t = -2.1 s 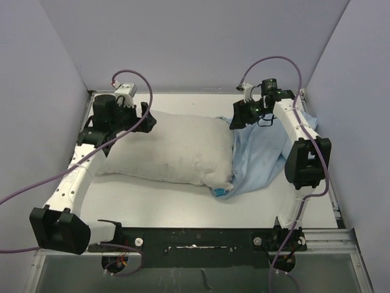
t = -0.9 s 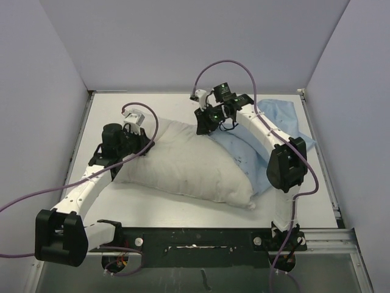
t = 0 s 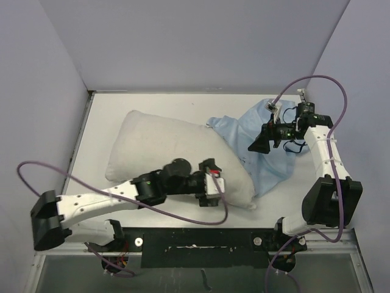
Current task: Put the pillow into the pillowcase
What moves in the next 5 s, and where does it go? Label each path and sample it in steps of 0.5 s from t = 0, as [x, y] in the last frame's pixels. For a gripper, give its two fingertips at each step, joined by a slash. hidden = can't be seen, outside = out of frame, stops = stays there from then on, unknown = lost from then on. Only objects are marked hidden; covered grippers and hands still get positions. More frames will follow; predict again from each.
white pillow: [179, 159] [179, 153] [174, 146] [170, 141] [169, 139] [169, 137] [169, 139] [172, 137] [172, 138] [185, 137] [184, 142]
light blue pillowcase: [266, 143] [266, 134] [262, 124] [259, 116] [259, 115] [264, 116] [261, 117] [261, 116] [260, 114] [265, 114] [271, 124]
robot's left gripper: [221, 170]/[223, 195] [228, 165]/[228, 166] [220, 150]/[221, 151] [221, 150]/[222, 151] [217, 144]/[218, 145] [224, 138]/[225, 138] [217, 144]/[230, 144] [152, 129]/[172, 132] [118, 155]/[133, 149] [149, 149]/[150, 149] [151, 153]/[153, 153]
robot's right gripper: [248, 149]/[255, 139] [251, 153]/[257, 142] [246, 159]/[254, 151] [246, 155]/[253, 151] [248, 153]/[249, 153] [232, 159]/[232, 158] [233, 148]/[234, 148] [234, 152]/[234, 152] [230, 148]/[230, 148] [216, 135]/[217, 134] [226, 160]/[226, 159]

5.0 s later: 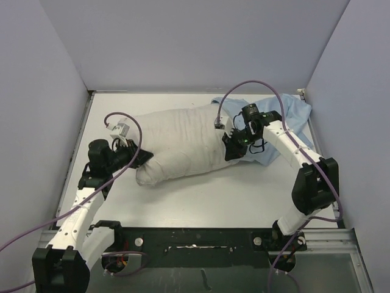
white pillow: [184, 143] [187, 150] [188, 153] [188, 153] [188, 153] [188, 153] [188, 153] [188, 153] [188, 153] [189, 151] [193, 143]
light blue pillowcase: [271, 125] [270, 131] [269, 137] [269, 137] [269, 137] [267, 135] [259, 129] [255, 129] [253, 128] [254, 125] [255, 119]
robot's left gripper: [152, 153]/[153, 154] [150, 163]/[151, 163] [128, 154]/[144, 153] [161, 154]/[175, 166] [199, 161]/[202, 184] [203, 160]/[204, 161] [207, 157]/[208, 158] [203, 146]/[214, 163] [206, 158]/[214, 180] [208, 163]/[208, 164] [204, 138]/[205, 139]
robot's right gripper: [225, 160]/[226, 159] [229, 153]/[230, 147] [230, 146]/[231, 137] [232, 133]/[238, 124] [230, 132]/[234, 128] [217, 128]/[217, 128] [210, 135]/[212, 132] [240, 134]/[244, 123] [246, 140]/[251, 132] [246, 145]/[251, 134] [254, 146]/[259, 131]

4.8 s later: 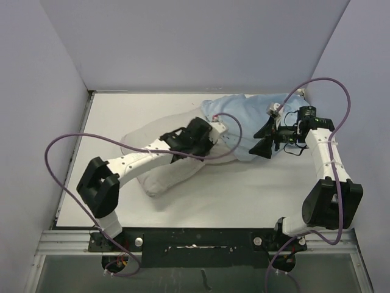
white pillow: [191, 145] [198, 139] [203, 139] [202, 138] [195, 142] [188, 139] [178, 130] [168, 122] stops
light blue pillowcase: [254, 122] [256, 113] [258, 108] [257, 103] [256, 111] [252, 111] [242, 108] [233, 109] [232, 109] [238, 110] [239, 110]
robot's left gripper: [207, 152]/[208, 153] [209, 130]/[210, 130] [213, 125]/[214, 125] [207, 118]/[208, 117] [200, 117]/[200, 117] [180, 114]/[190, 110] [136, 107]/[158, 110] [131, 129]/[153, 129] [130, 139]/[151, 135] [98, 145]/[117, 133] [112, 148]/[124, 140]
robot's right gripper: [249, 151]/[254, 136] [254, 145]/[262, 132] [254, 133]/[265, 129] [250, 118]/[251, 118] [231, 117]/[231, 116] [229, 131]/[231, 128] [229, 132]/[231, 128] [227, 131]/[231, 124] [222, 127]/[228, 119] [203, 130]/[211, 121] [206, 125]/[213, 120]

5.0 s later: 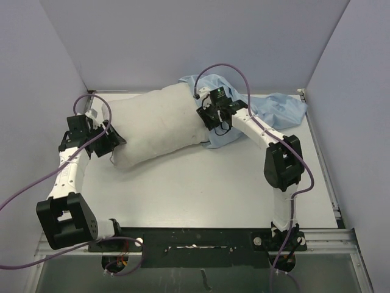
white pillow: [166, 121] [174, 120] [186, 122] [186, 122] [187, 123] [194, 126] [199, 133] [199, 134] [203, 126] [218, 133] [219, 130]
light blue pillowcase: [239, 110] [242, 110] [248, 113] [245, 111] [245, 111] [246, 108] [244, 104] [243, 101] [245, 94] [261, 113] [259, 108]
robot's left gripper: [114, 148]/[124, 141] [148, 146]/[150, 146] [140, 151]/[155, 146] [158, 138]/[181, 144] [173, 138]/[186, 153] [187, 144]/[188, 145] [201, 146]/[202, 146] [201, 145]/[201, 145] [195, 133]/[195, 133] [193, 132]/[193, 131] [190, 128]/[191, 128]
robot's right gripper: [207, 125]/[213, 121] [197, 121]/[197, 120] [212, 136]/[216, 129] [229, 146]/[231, 135] [232, 150]/[237, 142] [229, 147]/[236, 139] [234, 142]/[243, 135] [238, 132]/[240, 131] [216, 112]/[216, 111] [221, 128]/[224, 119] [236, 147]/[241, 137]

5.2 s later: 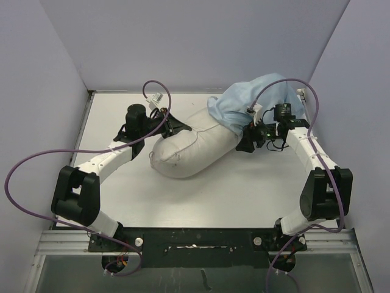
white pillow: [219, 128] [217, 126] [212, 123] [212, 124] [208, 127] [212, 147] [196, 158] [192, 158] [181, 146] stops
light blue pillowcase: [258, 106] [254, 101] [246, 100] [246, 106] [241, 109] [247, 126] [230, 124] [225, 124] [221, 120] [213, 113] [212, 114]
robot's left gripper: [190, 128]/[191, 128] [190, 128]/[190, 128] [187, 125]/[187, 125] [186, 126]/[187, 125] [163, 121]/[167, 119] [154, 121]/[161, 119] [203, 140]/[222, 156] [202, 158]/[209, 163] [177, 134]/[178, 134] stops
robot's right gripper: [236, 148]/[243, 141] [236, 135]/[239, 132] [228, 120]/[228, 119] [222, 130]/[226, 123] [263, 122]/[272, 112] [263, 122]/[273, 117] [247, 128]/[255, 123] [247, 131]/[256, 126] [267, 121]/[279, 114] [247, 134]/[256, 121] [236, 124]/[246, 116]

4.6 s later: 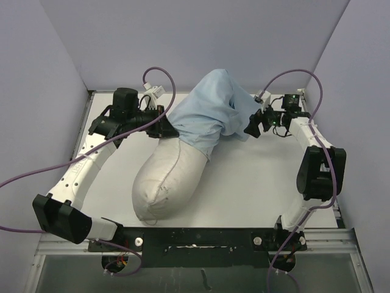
white pillow: [186, 148] [183, 147] [186, 145] [193, 139] [193, 132] [188, 130] [187, 128] [194, 126] stops
light blue pillowcase: [212, 112] [213, 114] [229, 115] [244, 116] [235, 115] [233, 113] [234, 111] stops
robot's left gripper: [178, 134]/[179, 134] [176, 136]/[176, 136] [176, 135]/[177, 135] [188, 116]/[188, 116] [176, 105]/[182, 103] [123, 118]/[142, 114] [136, 158]/[147, 145] [156, 149]/[157, 147] [163, 151]/[168, 146] [154, 143]/[169, 140] [179, 139]/[199, 148]
robot's right gripper: [245, 131]/[255, 119] [239, 118]/[241, 116] [284, 75]/[285, 75] [286, 65]/[296, 61] [253, 91]/[264, 75] [201, 135]/[208, 117] [203, 124]/[211, 114] [190, 123]/[190, 122] [205, 127]/[213, 115] [234, 136]/[239, 122] [238, 147]/[244, 137]

